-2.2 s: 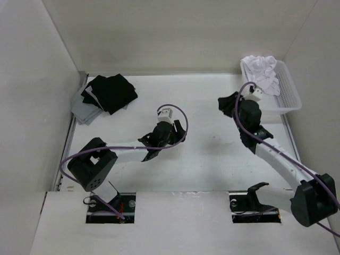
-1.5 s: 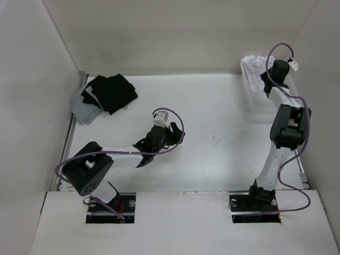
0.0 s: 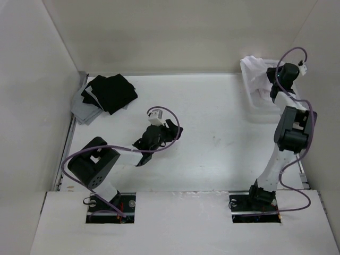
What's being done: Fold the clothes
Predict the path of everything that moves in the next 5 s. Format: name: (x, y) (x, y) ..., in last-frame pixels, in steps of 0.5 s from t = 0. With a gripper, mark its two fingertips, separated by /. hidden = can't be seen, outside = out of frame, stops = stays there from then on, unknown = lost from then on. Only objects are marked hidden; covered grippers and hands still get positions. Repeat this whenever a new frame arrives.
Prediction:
white tank top: (262, 78) (240, 86) (221, 100) (202, 114) (184, 127) (184, 127) (183, 126) (180, 128) (175, 131) stops
robot's left gripper: (173, 129)/(182, 128) (158, 117)/(166, 115) (141, 122)/(149, 118) (156, 141)/(163, 141) (176, 153)/(183, 154) (180, 159)/(187, 159) (181, 153)/(182, 153) (168, 133)/(169, 133) (161, 128)/(163, 127) (152, 132)/(153, 132) (126, 103)/(128, 103)
robot's right gripper: (269, 68)/(269, 68) (258, 50)/(258, 50) (197, 95)/(198, 96) (199, 112)/(199, 112) (206, 140)/(208, 141) (206, 143)/(209, 144) (203, 142)/(207, 144) (200, 132)/(204, 134) (194, 131)/(199, 133) (184, 131)/(184, 131) (204, 105)/(204, 105)

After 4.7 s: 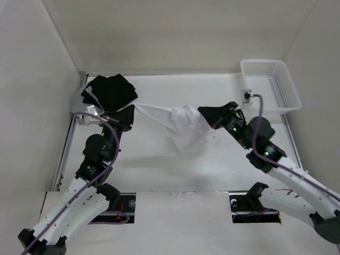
white tank top: (182, 124) (174, 133) (173, 131) (172, 129) (171, 129) (171, 128) (175, 123) (179, 92) (174, 129) (173, 139) (173, 139)
robot's left gripper: (132, 105)/(133, 105) (125, 110)/(126, 110) (139, 138)/(139, 137) (131, 136)/(132, 134) (134, 136)/(134, 135) (134, 136)/(135, 135) (139, 128)/(139, 127) (127, 62)/(127, 61) (135, 130)/(135, 129) (131, 137)/(133, 133) (164, 139)/(167, 139)
robot's right gripper: (199, 106)/(199, 106) (202, 114)/(202, 114) (185, 96)/(189, 97) (196, 138)/(200, 139) (188, 145)/(192, 147) (187, 142)/(188, 143) (189, 122)/(189, 122) (214, 32)/(214, 32) (192, 148)/(192, 148) (196, 166)/(196, 166) (198, 165)/(198, 165)

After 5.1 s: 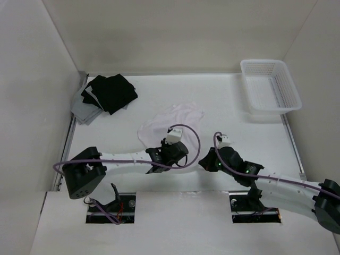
white tank top: (173, 139) (173, 139) (173, 139) (173, 139) (173, 135) (174, 128) (174, 122) (186, 113) (186, 89) (181, 52) (183, 79)
robot's left gripper: (169, 151)/(174, 152) (169, 155)/(174, 156) (169, 156)/(172, 157) (167, 158)/(170, 158) (167, 158)/(169, 158) (156, 137)/(157, 137) (114, 99)/(116, 98) (113, 63)/(115, 62) (130, 65)/(131, 64) (115, 27)/(117, 27) (142, 109)/(143, 108)
robot's right gripper: (199, 162)/(199, 162) (199, 162)/(199, 162) (198, 161)/(198, 161) (198, 161)/(198, 161) (199, 161)/(199, 161) (200, 155)/(200, 155) (233, 98)/(233, 98) (260, 45)/(260, 45) (215, 51)/(215, 51) (234, 8)/(234, 8) (212, 117)/(212, 117)

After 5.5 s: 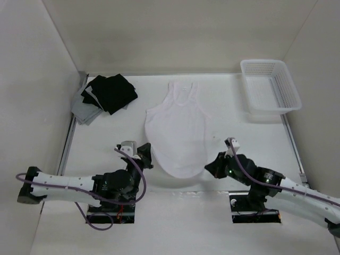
white tank top: (178, 130) (178, 128) (179, 107) (180, 105) (180, 105) (180, 105) (180, 105) (179, 106) (179, 107) (178, 129) (176, 140)
robot's left gripper: (148, 142)/(149, 142) (136, 125)/(138, 125) (146, 71)/(148, 70) (141, 106)/(145, 104) (138, 123)/(142, 119) (143, 121)/(146, 118) (143, 119)/(144, 118) (144, 120)/(145, 119) (142, 119)/(143, 118) (128, 107)/(129, 107) (136, 113)/(137, 113)
robot's right gripper: (205, 166)/(205, 166) (204, 144)/(204, 144) (211, 79)/(211, 79) (209, 97)/(209, 97) (200, 119)/(200, 119) (202, 130)/(203, 131) (210, 128)/(214, 130) (208, 128)/(209, 129) (210, 121)/(210, 121) (228, 115)/(228, 115) (211, 115)/(211, 115)

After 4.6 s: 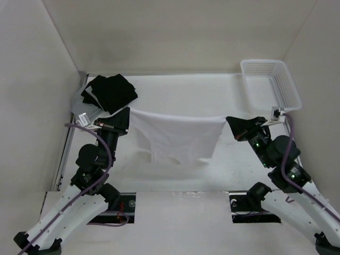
robot's left gripper: (128, 107)/(129, 107) (136, 112)/(137, 111) (138, 101)/(139, 100) (135, 117)/(136, 116) (139, 136)/(140, 135) (135, 141)/(138, 139) (165, 130)/(168, 129) (169, 145)/(171, 144) (157, 140)/(160, 138) (155, 134)/(159, 132) (158, 135)/(161, 133)
robot's right gripper: (227, 116)/(227, 116) (212, 115)/(212, 115) (208, 101)/(208, 101) (214, 120)/(214, 120) (216, 137)/(216, 137) (213, 149)/(215, 150) (202, 137)/(202, 137) (205, 149)/(205, 149) (205, 143)/(209, 145) (204, 143)/(205, 143) (217, 134)/(217, 134)

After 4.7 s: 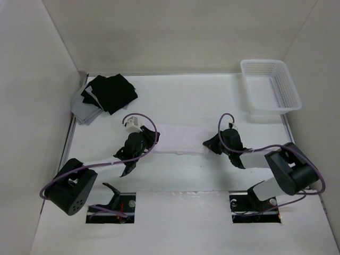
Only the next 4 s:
white tank top: (178, 138) (185, 139) (186, 140) (180, 140) stops
robot's left gripper: (155, 134)/(159, 133) (159, 135)/(162, 133) (157, 128)/(160, 127) (146, 126)/(150, 124) (166, 136)/(169, 135) (169, 144)/(172, 143) (167, 144)/(170, 143) (150, 129)/(157, 127) (139, 139)/(147, 135)
robot's right gripper: (204, 143)/(204, 143) (220, 133)/(220, 133) (194, 125)/(194, 125) (164, 139)/(168, 138) (176, 124)/(176, 124) (166, 129)/(166, 129) (167, 119)/(167, 119) (185, 102)/(188, 104) (217, 125)/(223, 127)

